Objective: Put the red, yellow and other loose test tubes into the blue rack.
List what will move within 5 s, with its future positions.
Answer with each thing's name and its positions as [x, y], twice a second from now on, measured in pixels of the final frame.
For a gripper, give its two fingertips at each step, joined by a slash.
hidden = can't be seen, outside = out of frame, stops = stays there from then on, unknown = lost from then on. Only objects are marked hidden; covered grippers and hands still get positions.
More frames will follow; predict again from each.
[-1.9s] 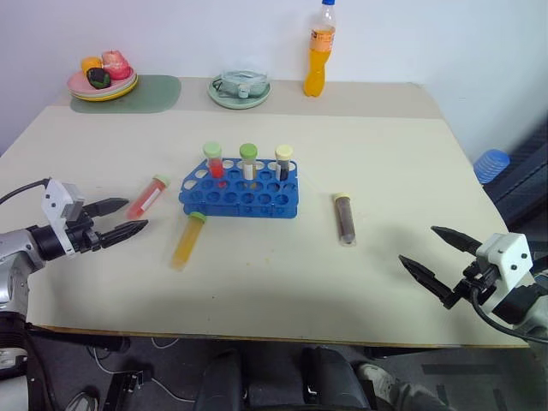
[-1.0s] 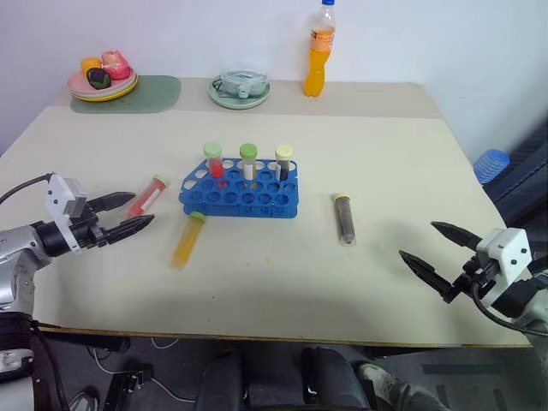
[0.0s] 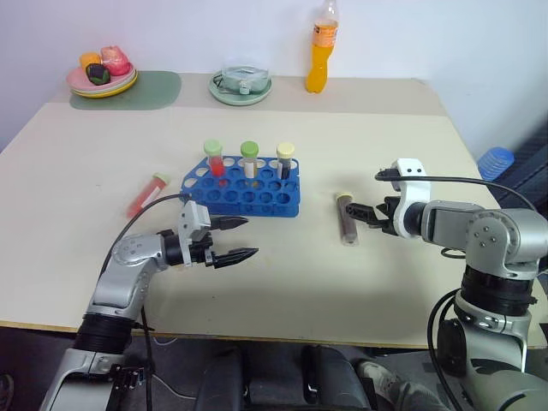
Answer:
dark liquid test tube with cream cap: [347, 219] [349, 219] [354, 219] [318, 176] [283, 161] [270, 170] [273, 175] [274, 181] [274, 187] [275, 189] [278, 189]
left gripper: [249, 220]/[259, 249] [258, 227]/[267, 256] [261, 230]/[271, 260] [258, 226]/[268, 255] [232, 210]/[245, 234] [205, 197]/[222, 222] [198, 201]/[215, 224] [196, 202]/[213, 225] [195, 203]/[212, 225] [181, 204]/[205, 220] [148, 207]/[179, 212]
right gripper: [345, 208]/[370, 209] [338, 207]/[359, 207] [336, 210]/[352, 206] [299, 169]/[320, 156] [266, 147]/[290, 139] [255, 155]/[277, 149] [259, 161]/[282, 155] [259, 168]/[285, 157] [259, 176]/[288, 159] [282, 204]/[309, 178] [328, 242]/[347, 206]

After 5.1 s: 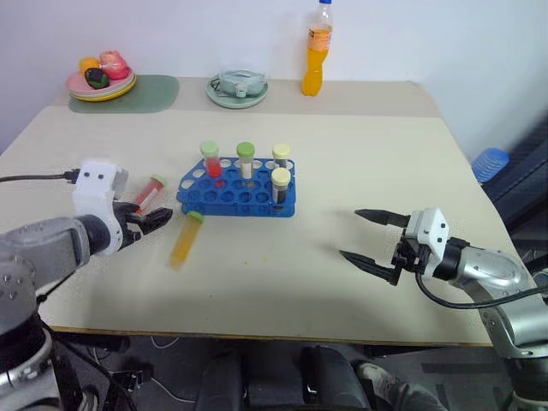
yellow liquid test tube with green cap: [187, 240] [188, 239] [193, 217] [199, 195] [210, 169] [246, 175] [254, 179] [248, 181] [253, 186] stops
left gripper: [141, 207]/[173, 211] [178, 213]/[192, 222] [185, 198]/[200, 205] [192, 183]/[209, 189] [202, 159]/[220, 167] [241, 164]/[257, 172] [250, 167]/[266, 174] [242, 171]/[259, 176] [246, 175]/[270, 187] [217, 172]/[246, 188] [155, 171]/[174, 172]
right gripper: [338, 250]/[355, 212] [331, 253]/[345, 210] [330, 248]/[345, 206] [330, 243]/[344, 201] [331, 237]/[349, 196] [347, 237]/[368, 197] [352, 235]/[375, 195] [350, 233]/[373, 193] [349, 233]/[373, 192] [344, 231]/[367, 191] [331, 230]/[352, 190]

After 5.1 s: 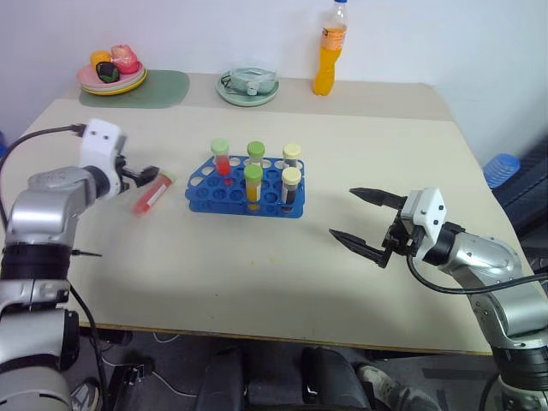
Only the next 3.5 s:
red liquid test tube with pale green cap: [154, 193] [149, 194] [154, 196] [149, 177] [187, 153] [207, 170] [210, 177] [213, 184]
left gripper: [142, 170]/[159, 169] [155, 178]/[178, 190] [154, 184]/[167, 193] [145, 167]/[164, 172] [180, 141]/[202, 145] [201, 155]/[220, 162] [203, 166]/[230, 178] [206, 176]/[240, 195]
right gripper: [329, 229]/[348, 190] [327, 228]/[347, 189] [326, 231]/[348, 193] [330, 233]/[350, 195] [335, 238]/[356, 200] [342, 237]/[365, 200] stops

